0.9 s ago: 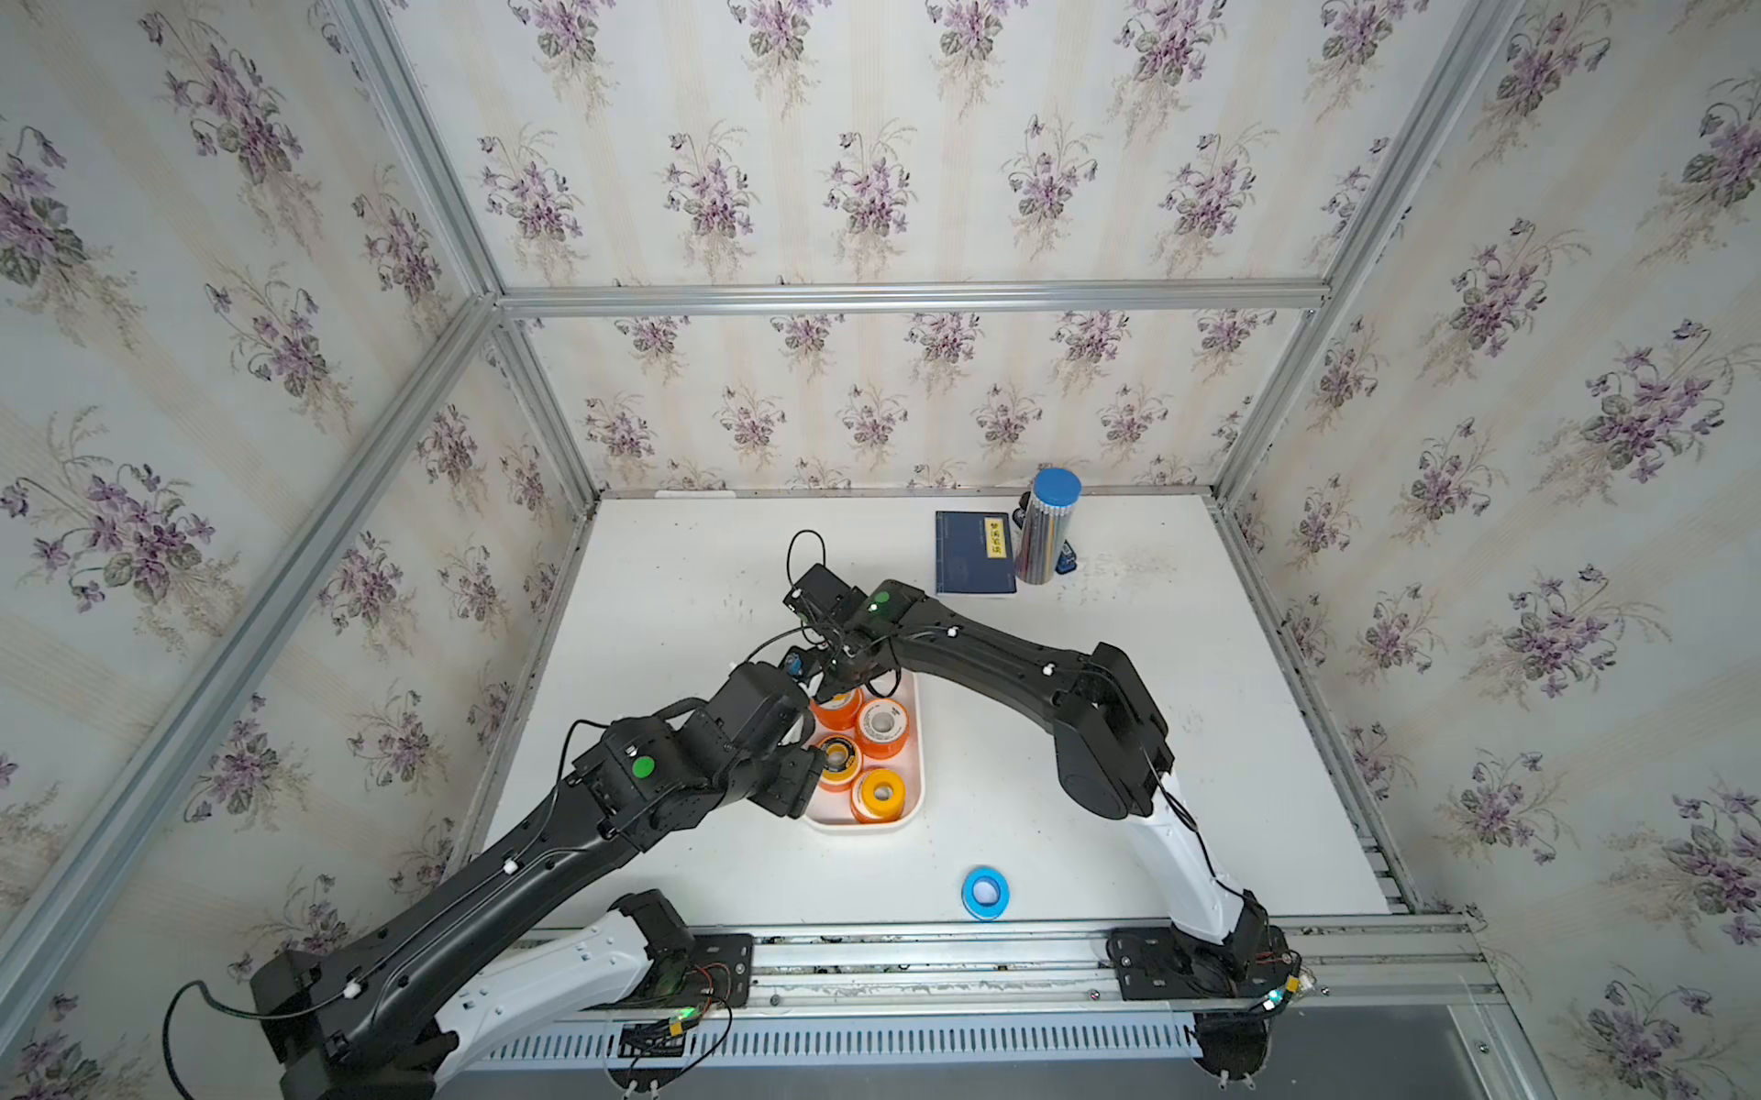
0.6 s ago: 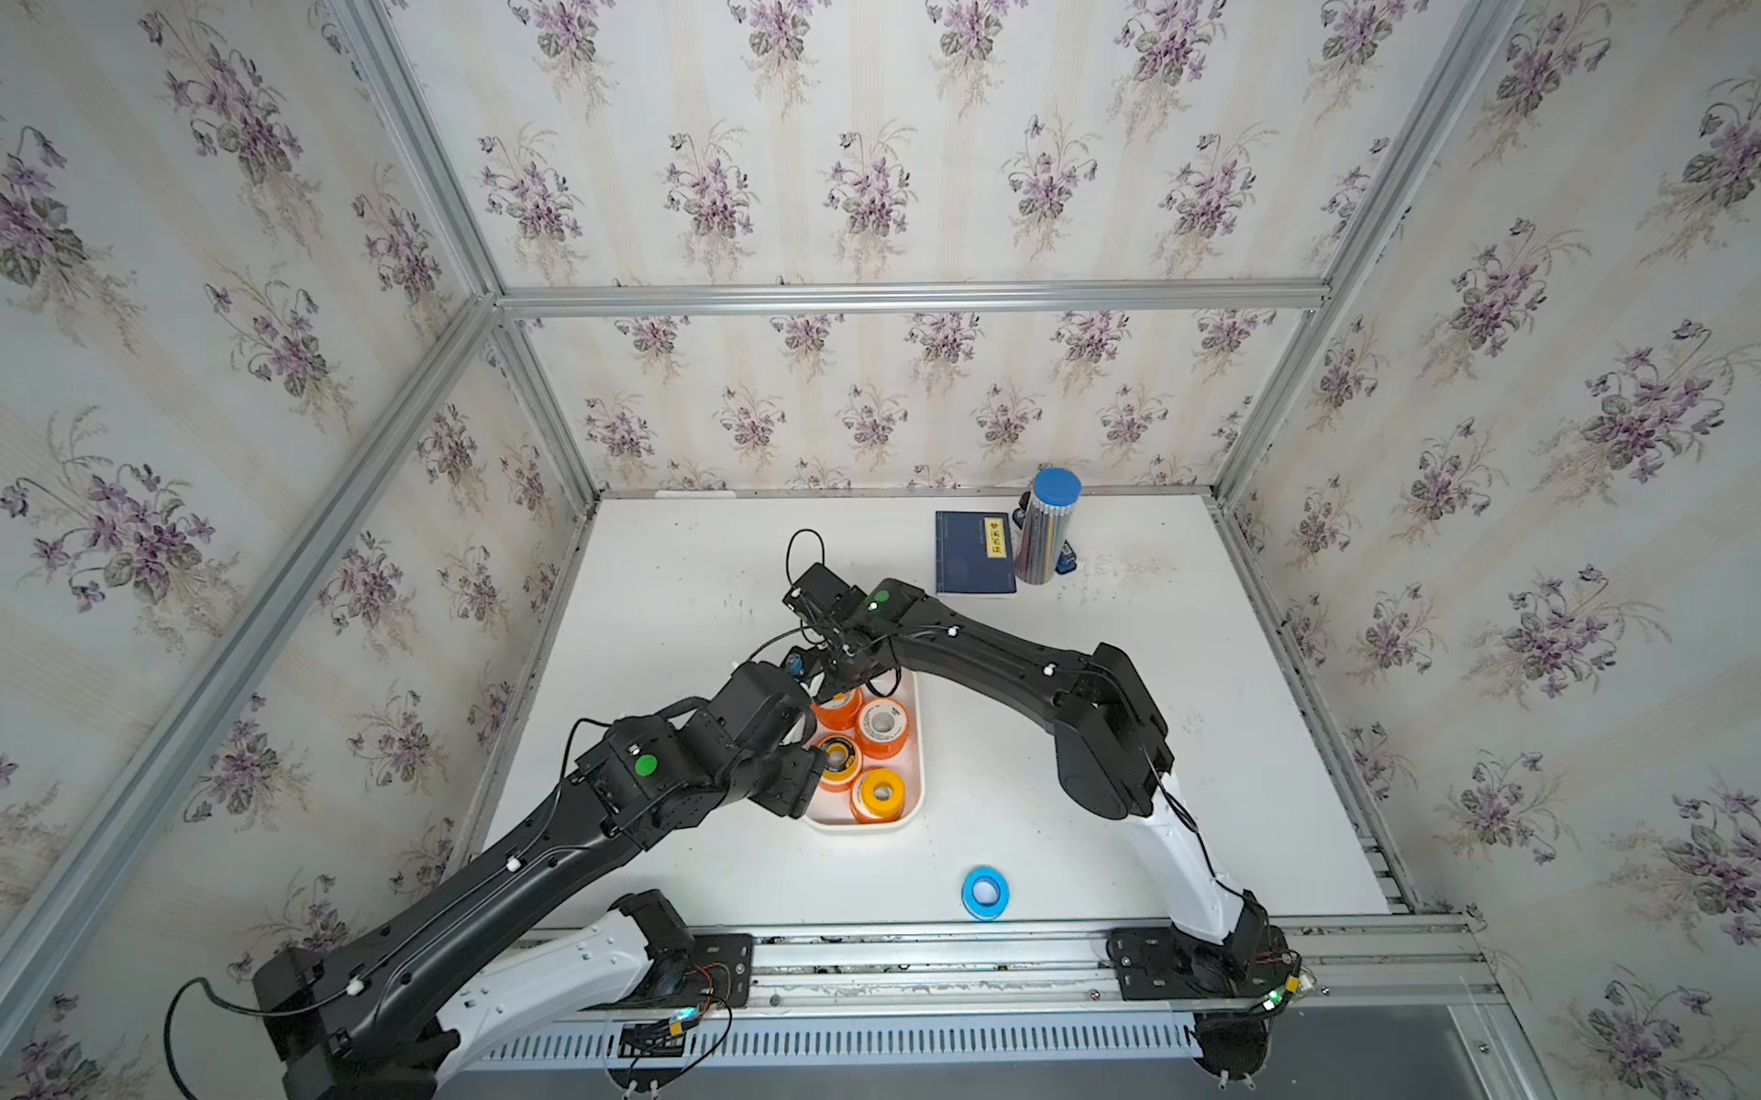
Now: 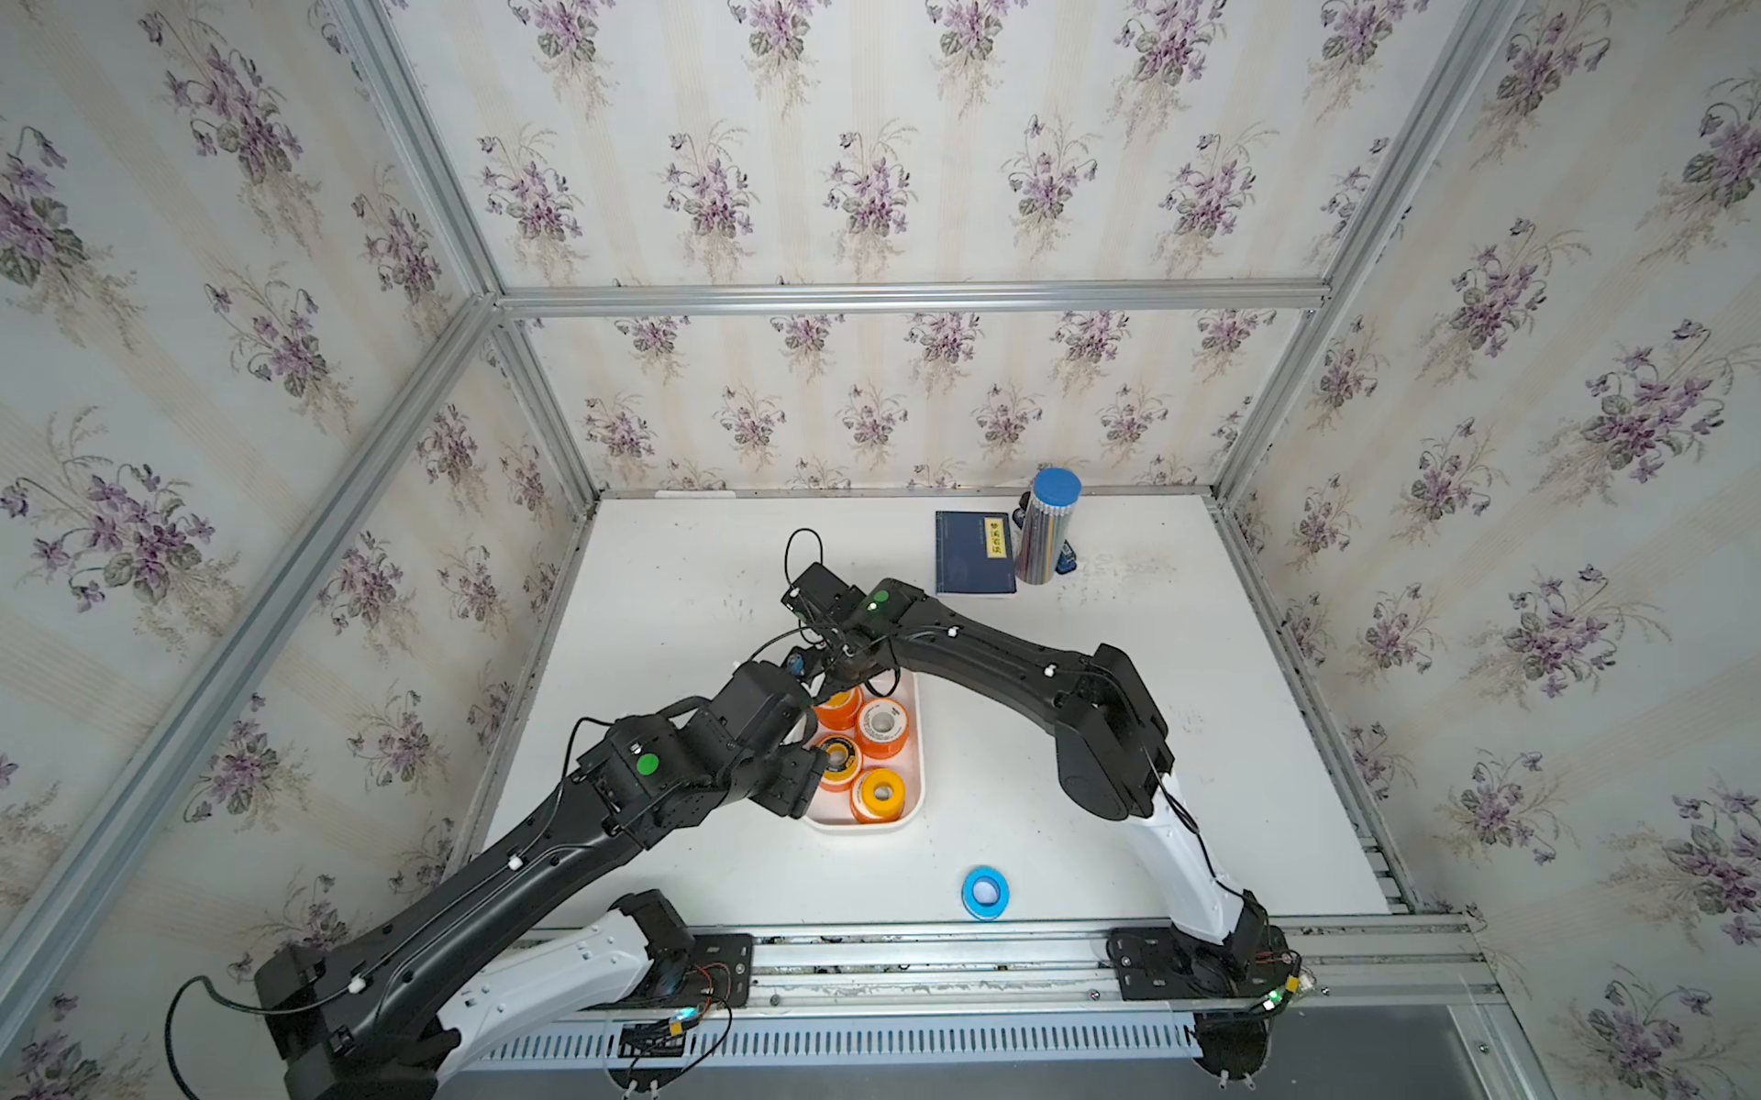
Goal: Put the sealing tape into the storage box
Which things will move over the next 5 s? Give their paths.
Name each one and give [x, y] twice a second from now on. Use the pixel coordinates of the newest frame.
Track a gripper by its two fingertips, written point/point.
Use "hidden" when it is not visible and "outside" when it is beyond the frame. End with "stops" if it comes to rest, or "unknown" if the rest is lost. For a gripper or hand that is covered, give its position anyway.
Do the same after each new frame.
robot's left gripper: [768, 739]/[821, 768] [766, 739]/[819, 767] [786, 746]/[835, 775] [876, 772]/[917, 811] [969, 831]/[1008, 886] [968, 858]/[1006, 911] [972, 870]/[1001, 910] [971, 855]/[1000, 893] [909, 753]/[942, 782] [879, 714]/[912, 734] [874, 711]/[907, 728]
robot's right gripper: [807, 687]/[846, 667] [841, 665]/[883, 646] [1011, 681]/[1054, 679] [1075, 718]/[1119, 730] stops

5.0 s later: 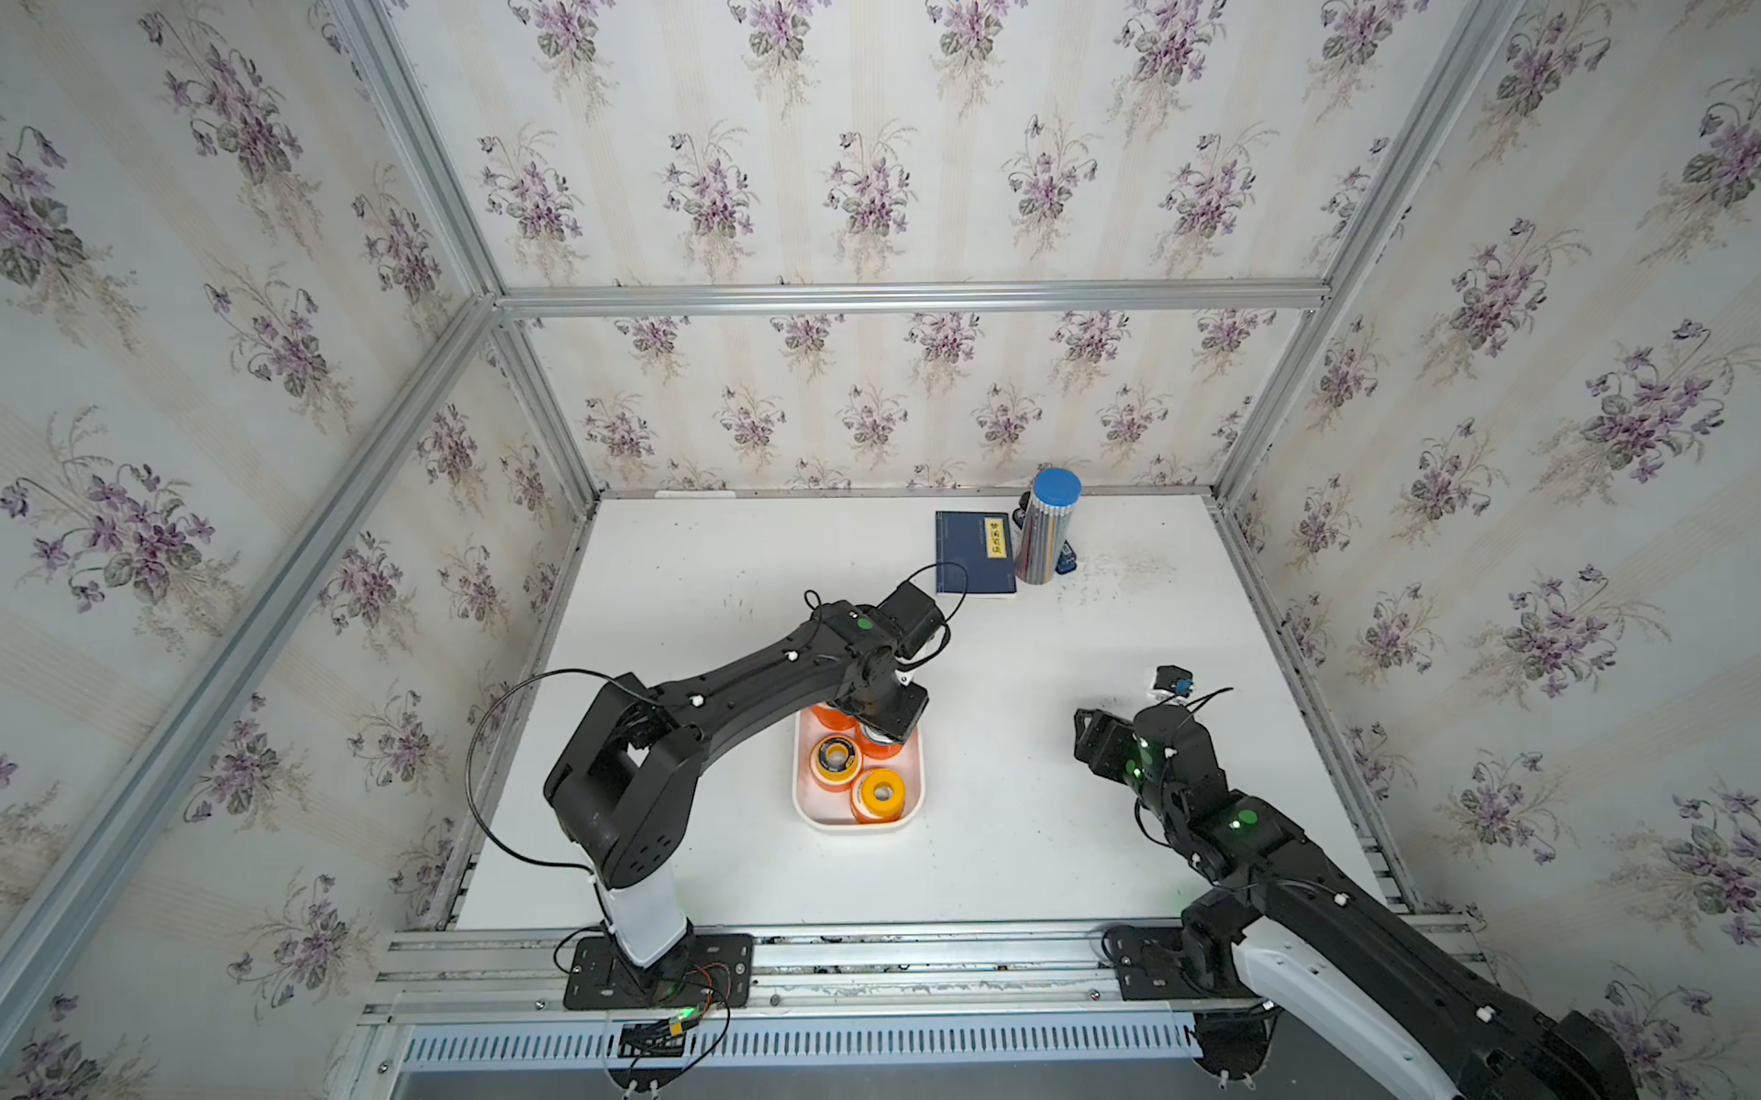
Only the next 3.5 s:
robot's left gripper: [874, 711]/[907, 728] [870, 703]/[907, 721] [866, 693]/[909, 713] [726, 664]/[804, 676] [634, 681]/[711, 673] [634, 662]/[704, 653] [674, 634]/[739, 638] [676, 635]/[741, 640]
robot's right gripper: [1078, 714]/[1126, 730] [1078, 714]/[1126, 730] [1076, 713]/[1124, 729] [1083, 656]/[1137, 674] [1126, 622]/[1198, 647] [1160, 648]/[1229, 679] [1140, 630]/[1212, 647] [1134, 622]/[1203, 636]

